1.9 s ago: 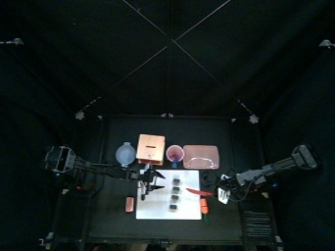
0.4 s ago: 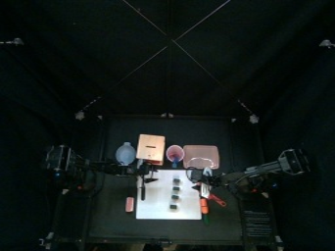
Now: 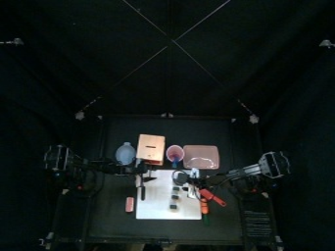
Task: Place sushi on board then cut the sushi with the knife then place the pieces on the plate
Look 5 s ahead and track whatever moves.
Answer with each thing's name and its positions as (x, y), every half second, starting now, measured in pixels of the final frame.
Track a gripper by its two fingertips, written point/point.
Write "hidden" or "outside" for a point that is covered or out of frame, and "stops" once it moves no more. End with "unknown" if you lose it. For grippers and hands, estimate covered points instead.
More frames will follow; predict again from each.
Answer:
dark green sushi piece: (176, 181) (176, 181) (176, 181) hidden hidden (193, 158) stops
dark green sushi piece: (176, 190) (176, 190) (176, 190) (176, 190) (176, 190) (176, 190) (176, 190) (176, 190) (176, 190) (179, 183) (194, 162)
right gripper: (183, 181)/(181, 189) (179, 179)/(177, 186) (177, 178)/(175, 184) (186, 172)/(183, 177) (194, 156)/(191, 160) (195, 154)/(191, 159) (187, 169)/(184, 176) (177, 184)/(175, 191) (176, 187)/(175, 192) (180, 181)/(178, 186) (194, 159)/(192, 164)

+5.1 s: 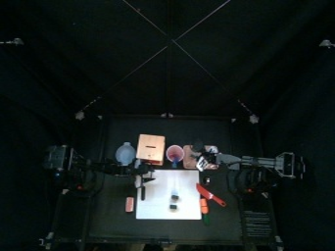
dark green sushi piece: (175, 198) (175, 198) (175, 198) (175, 198) (175, 198) (175, 198) (175, 198) (187, 178) (195, 167) hidden hidden
right gripper: (199, 153)/(196, 158) (204, 151)/(200, 155) (201, 156)/(197, 162) (192, 170)/(188, 176) (182, 183)/(180, 190) (176, 193)/(175, 200) (175, 195)/(174, 200) (188, 176)/(186, 180) (199, 162)/(196, 166) (201, 157)/(198, 162) (199, 158)/(195, 164)

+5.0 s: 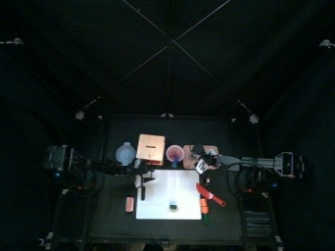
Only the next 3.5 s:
dark green sushi piece: (173, 208) (173, 208) (173, 208) (173, 207) (176, 200) (194, 172) (207, 157) (210, 156)
right gripper: (199, 158)/(195, 164) (180, 191)/(178, 198) (172, 203)/(171, 210) (173, 204)/(172, 210) (176, 197)/(175, 202) (195, 170)/(193, 174) (209, 155)/(206, 159) (212, 153)/(208, 158)

